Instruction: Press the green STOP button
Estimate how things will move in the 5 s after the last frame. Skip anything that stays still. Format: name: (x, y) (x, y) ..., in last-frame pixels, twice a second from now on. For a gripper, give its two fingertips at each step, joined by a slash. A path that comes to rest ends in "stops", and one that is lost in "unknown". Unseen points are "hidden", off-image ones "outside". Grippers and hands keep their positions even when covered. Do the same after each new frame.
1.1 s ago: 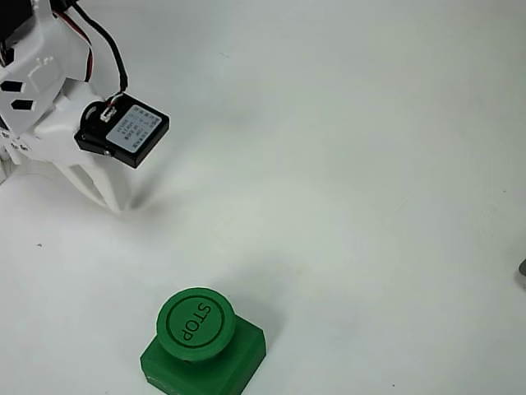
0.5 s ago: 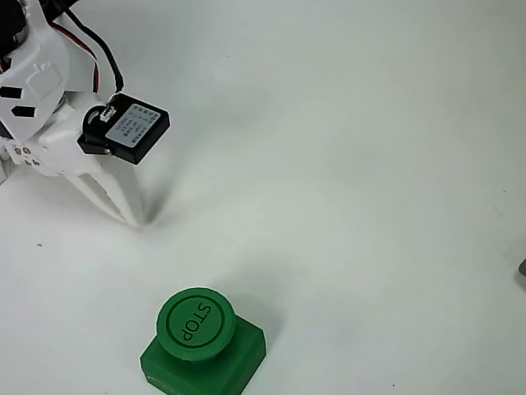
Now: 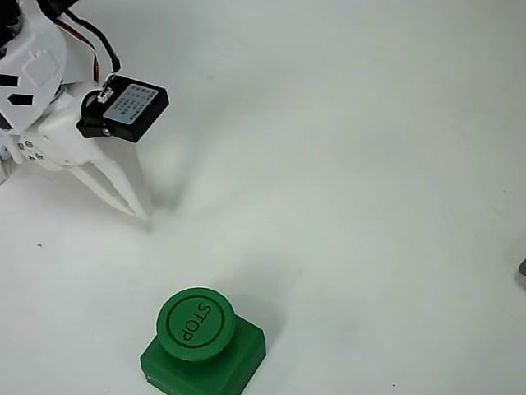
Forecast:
white robot gripper: (148, 219)/(138, 216) (112, 211)/(104, 206) (118, 236)/(108, 230) (138, 265)/(124, 257) (171, 304)/(157, 296) (198, 320)/(184, 311) (197, 319)/(183, 310) (196, 318)/(182, 308) (194, 317)/(180, 306) (189, 313)/(175, 302) (191, 313)/(178, 302)

